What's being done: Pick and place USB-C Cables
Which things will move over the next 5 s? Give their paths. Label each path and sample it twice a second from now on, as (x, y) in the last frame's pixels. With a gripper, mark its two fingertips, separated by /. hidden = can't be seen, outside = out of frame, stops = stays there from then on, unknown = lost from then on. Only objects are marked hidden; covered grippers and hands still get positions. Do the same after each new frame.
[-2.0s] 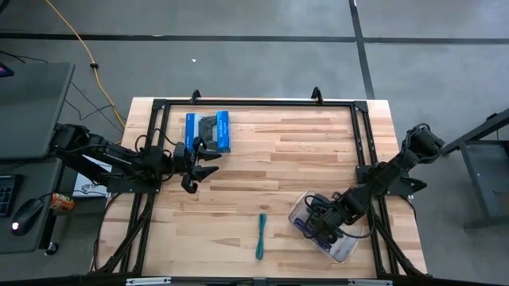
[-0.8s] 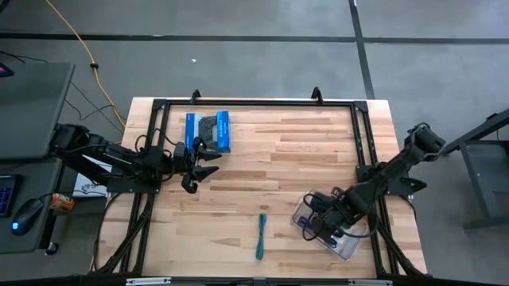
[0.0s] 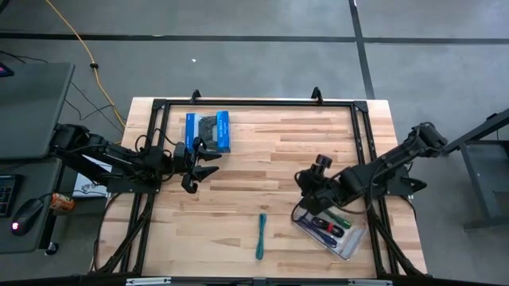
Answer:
robot's left gripper: (221, 157)/(219, 168) (221, 157)/(219, 168) (221, 157)/(219, 168) (221, 157)/(219, 168) (228, 162)/(227, 172) (230, 161)/(230, 172) (233, 170)/(231, 181) (253, 217)/(247, 228) (264, 231)/(256, 240) (266, 227)/(258, 233) (263, 226)/(255, 232)
robot's right gripper: (298, 184)/(302, 173) (296, 179)/(300, 169) (291, 169)/(293, 158) stops

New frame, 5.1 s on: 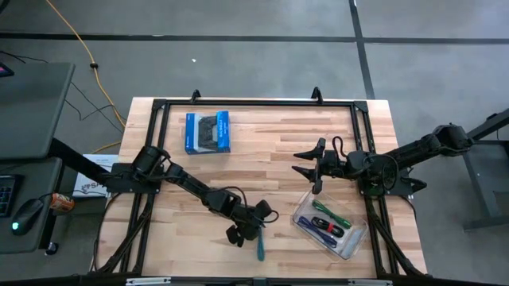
teal coiled USB-C cable: (261, 237) (262, 228) (263, 220) (258, 205) (234, 165) (233, 155) (250, 159) (258, 163) (259, 165) stops
robot's left gripper: (262, 226)/(256, 231) (259, 229)/(258, 229) (259, 227)/(258, 227) (253, 205)/(253, 205) (235, 170)/(235, 170) (231, 158)/(231, 158) (251, 168)/(251, 168) (254, 168)/(254, 168) (256, 173)/(256, 173) stops
robot's right gripper: (292, 167)/(293, 156) (292, 167)/(293, 156) (292, 167)/(293, 156) (291, 167)/(293, 157) (291, 167)/(293, 156) (291, 165)/(292, 155) (272, 162)/(274, 153) (262, 165)/(264, 155) (258, 173)/(258, 163) (252, 175)/(252, 164) (252, 170)/(252, 166)

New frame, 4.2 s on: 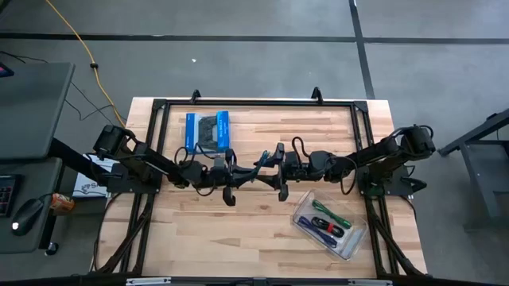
teal coiled USB-C cable: (259, 166) (260, 167) (261, 169) (263, 171) (271, 174) (285, 181) (298, 179) (309, 182) (318, 199) hidden (324, 234)
robot's left gripper: (256, 173)/(256, 173) (257, 174)/(257, 174) (257, 174)/(257, 174) (257, 175)/(257, 180) (252, 169)/(252, 182) (230, 158)/(231, 170) (225, 156)/(226, 169) stops
robot's right gripper: (254, 176)/(254, 165) (252, 174)/(252, 163) (252, 169)/(252, 168) (252, 170)/(252, 169) (260, 171)/(260, 170) (278, 182)/(278, 181) (284, 177)/(284, 177) (306, 173)/(306, 173) (309, 197)/(309, 197) (323, 219)/(323, 219) (324, 225)/(324, 224)

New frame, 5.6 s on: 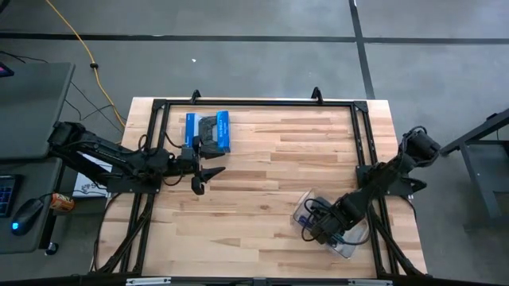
robot's left gripper: (225, 155)/(225, 168) (225, 155)/(225, 168) (225, 155)/(225, 168) (225, 155)/(225, 168) (225, 155)/(225, 168) (225, 155)/(225, 168) (225, 155)/(225, 168) (225, 156)/(225, 169) (226, 162)/(225, 176) (220, 154)/(220, 167) (200, 148)/(200, 149)
robot's right gripper: (323, 226)/(323, 226) (323, 226)/(325, 224) (322, 225)/(325, 222) (321, 227)/(328, 218) (318, 218)/(324, 207) (286, 185)/(289, 174) (280, 159)/(282, 150) (298, 161)/(298, 151) (297, 163)/(297, 153) stops

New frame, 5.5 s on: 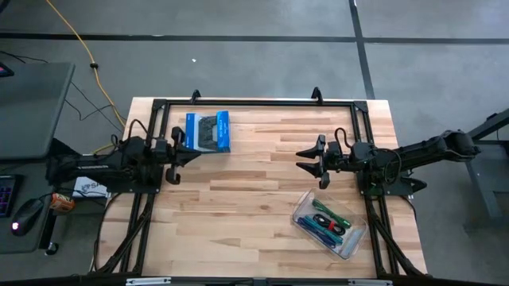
robot's left gripper: (201, 154)/(201, 154) (201, 162)/(201, 162) (201, 163)/(201, 163) (202, 166)/(202, 166) (202, 165)/(202, 165) (202, 165)/(202, 165) (202, 165)/(202, 165) stops
robot's right gripper: (296, 163)/(295, 154) (295, 164)/(295, 156) (302, 162)/(301, 157) (315, 161)/(315, 160) (322, 166)/(322, 166) (321, 169)/(321, 169) stops

